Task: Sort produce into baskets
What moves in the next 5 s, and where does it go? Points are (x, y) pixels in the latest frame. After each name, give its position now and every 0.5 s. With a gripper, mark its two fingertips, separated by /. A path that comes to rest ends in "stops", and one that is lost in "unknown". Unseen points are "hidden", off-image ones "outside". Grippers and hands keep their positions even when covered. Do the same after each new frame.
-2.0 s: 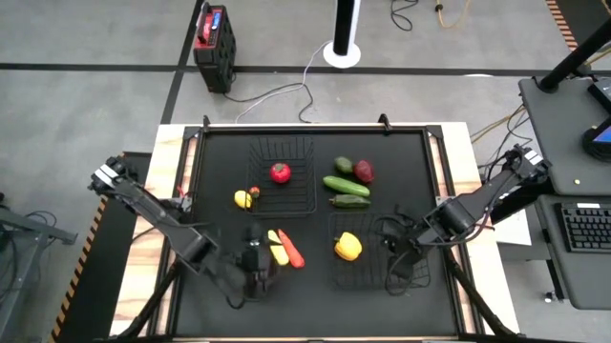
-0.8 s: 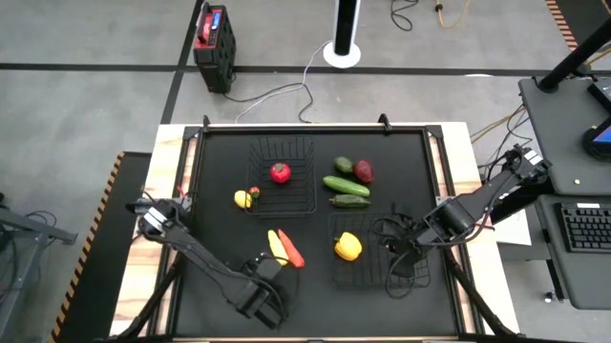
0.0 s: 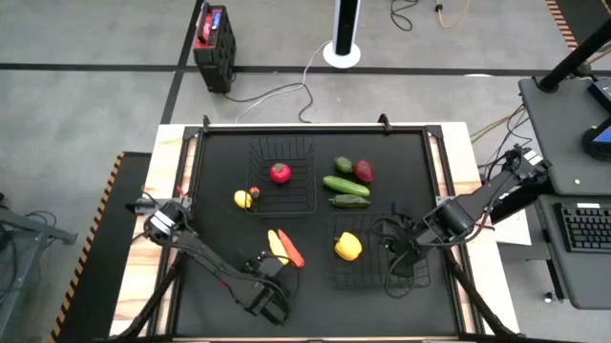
purple eggplant: hidden hidden hidden hidden (281, 262) (297, 266) (306, 276) (311, 262) (315, 250) stops
left gripper: (255, 257)/(278, 269) (258, 257)/(278, 268) (262, 257)/(278, 267) (265, 258)/(280, 267) (272, 259)/(284, 270) (289, 262)/(293, 275) (302, 270)/(302, 283) (306, 256)/(306, 270) (309, 245)/(310, 260) (309, 244)/(311, 260) (303, 240)/(307, 265)
right gripper: (381, 229)/(376, 252) (381, 229)/(376, 252) (381, 229)/(376, 252) (379, 229)/(374, 253) (364, 233)/(361, 253) (340, 247)/(341, 254) (337, 249)/(341, 261) (326, 242)/(331, 263) (317, 237)/(321, 263) (315, 238)/(317, 258) (332, 236)/(333, 253)

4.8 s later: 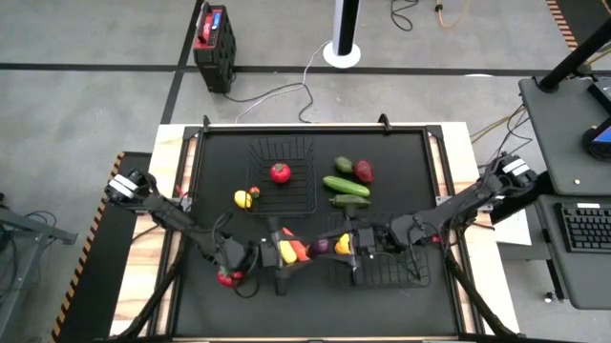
left gripper: (306, 238)/(311, 262) (298, 242)/(303, 268) (293, 244)/(297, 272) (292, 243)/(297, 270) (291, 242)/(297, 269) (290, 241)/(295, 268) (280, 232)/(285, 261) (241, 214)/(246, 243) (223, 205)/(226, 235) (229, 200)/(229, 230) (232, 191)/(229, 219)
right gripper: (316, 239)/(318, 256) (350, 233)/(351, 249) (374, 230)/(374, 244) (377, 232)/(376, 246) (378, 232)/(377, 248) stops

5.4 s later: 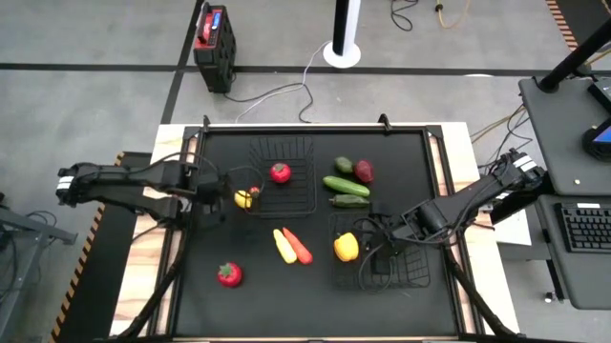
black wire basket: (282, 177) (282, 177) (282, 177) (282, 177) (282, 177) (282, 177) (282, 177) (282, 177) (285, 178) (291, 182) (293, 185)
red tomato: (280, 172) (280, 172) (280, 172) (280, 172) (280, 172) (280, 172) (280, 172) (280, 172) (285, 174) (291, 178) (294, 182)
left gripper: (233, 186)/(230, 212) (242, 188)/(239, 213) (243, 189)/(241, 214) (249, 191)/(246, 216) (251, 192)/(248, 217) (252, 194)/(249, 217) (250, 194)/(248, 217) (250, 194)/(247, 217) (256, 196)/(253, 218) (260, 196)/(257, 218) (256, 196)/(252, 218)
right gripper: (379, 229)/(377, 252) (379, 229)/(377, 252) (379, 229)/(377, 252) (379, 229)/(377, 252) (379, 229)/(377, 252) (379, 229)/(377, 252) (379, 229)/(377, 252) (379, 229)/(377, 252) (379, 229)/(377, 252) (379, 229)/(377, 252) (368, 216)/(366, 238)

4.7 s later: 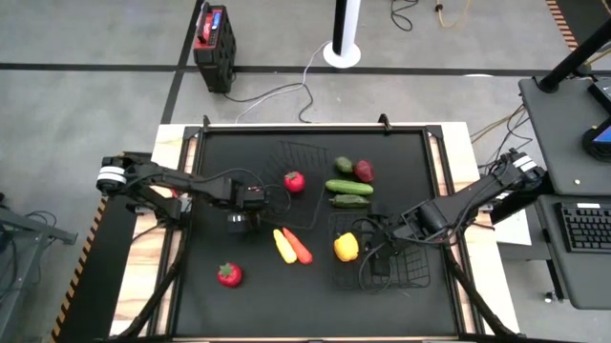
black wire basket: (293, 185) (293, 186) (293, 187) (293, 188) (292, 187) (291, 187) (291, 186) (291, 184) (290, 180) (289, 175) (288, 173)
red tomato: (294, 181) (294, 182) (295, 183) (294, 184) (289, 183) (286, 182) (286, 182) (286, 180) (285, 176) (284, 172) (284, 171)
left gripper: (261, 196)/(258, 218) (253, 195)/(248, 219) (245, 194)/(239, 219) (239, 194)/(232, 220) (241, 197)/(234, 222) (242, 207)/(240, 232) (243, 223)/(250, 246) (243, 219)/(255, 242) (237, 212)/(248, 235) (231, 204)/(242, 229) (228, 204)/(240, 229)
right gripper: (379, 229)/(377, 252) (360, 207)/(359, 229) (342, 185)/(342, 207) (327, 168)/(328, 190) (329, 169)/(330, 191) (327, 186)/(329, 207) (318, 217)/(323, 237) (317, 211)/(321, 232) (319, 206)/(323, 228) (322, 202)/(326, 224) (324, 208)/(328, 229)

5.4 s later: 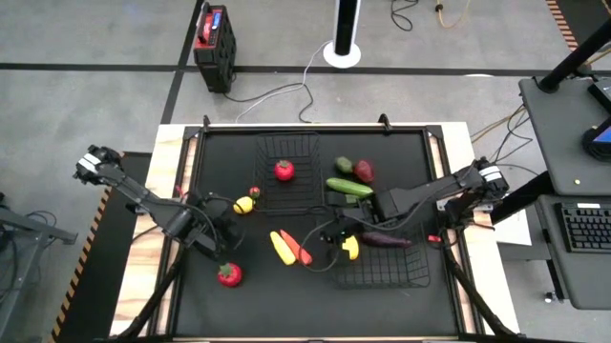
left gripper: (227, 209)/(241, 232) (228, 207)/(242, 230) (230, 205)/(243, 228) (234, 203)/(245, 226) (234, 203)/(245, 226) (231, 203)/(242, 226) (228, 203)/(239, 226) (225, 203)/(236, 226) (228, 199)/(238, 221) (230, 195)/(241, 216) (232, 195)/(244, 213)
right gripper: (326, 218)/(330, 239) (323, 214)/(328, 236) (321, 209)/(327, 233) (327, 205)/(331, 229) (327, 205)/(331, 229) (327, 205)/(331, 229) (327, 205)/(331, 229) (327, 206)/(331, 230) (328, 208)/(333, 232) stops

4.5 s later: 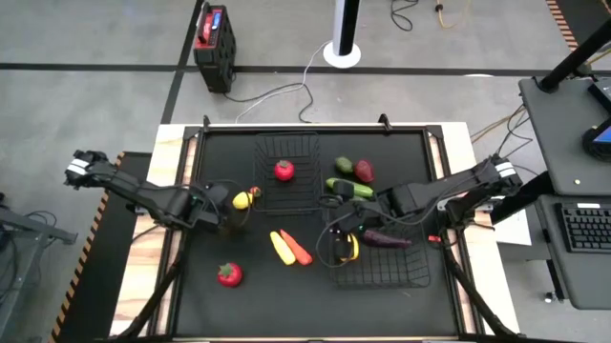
yellow lemon: (243, 200) (243, 200) (243, 200) (243, 200) (243, 200) (244, 200) (244, 200) (242, 198) (240, 194) (247, 183) (276, 182)
left gripper: (230, 195)/(241, 216) (232, 195)/(244, 213) (235, 195)/(248, 211) (235, 195)/(249, 210) (235, 195)/(250, 210) (236, 196)/(252, 208) (237, 196)/(251, 207) (236, 193)/(248, 205) (234, 190)/(244, 202) (243, 176)/(248, 191) (274, 174)/(276, 191)

